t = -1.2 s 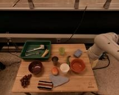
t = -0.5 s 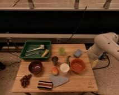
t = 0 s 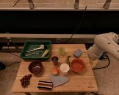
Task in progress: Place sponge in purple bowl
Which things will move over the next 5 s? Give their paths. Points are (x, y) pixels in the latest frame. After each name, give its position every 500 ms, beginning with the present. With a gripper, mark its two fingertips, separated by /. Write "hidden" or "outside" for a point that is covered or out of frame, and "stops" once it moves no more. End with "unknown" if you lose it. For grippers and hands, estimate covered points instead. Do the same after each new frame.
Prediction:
blue sponge: (78, 53) (78, 53) (78, 53) (78, 53) (78, 53) (78, 53) (77, 53) (76, 53) (76, 53) (74, 52) (67, 51)
robot's right gripper: (91, 67)/(82, 55) (91, 67)/(82, 55) (90, 67)/(81, 55) (85, 58)/(77, 48) (82, 53)/(75, 45) (81, 54)/(73, 48) (81, 55)/(72, 49) (78, 55)/(74, 52) (77, 53)/(76, 53) (74, 52)/(74, 51) (68, 50)/(67, 50)

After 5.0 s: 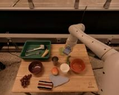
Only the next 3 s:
blue sponge: (67, 51) (59, 53) (52, 57) (47, 61) (43, 63) (40, 65) (37, 66)
robot's right gripper: (68, 50)/(67, 50) (59, 53)/(59, 53) (52, 56)/(51, 56) (48, 60)/(47, 60) (43, 62)/(42, 62) (38, 64)/(37, 64) (40, 65)/(31, 65)

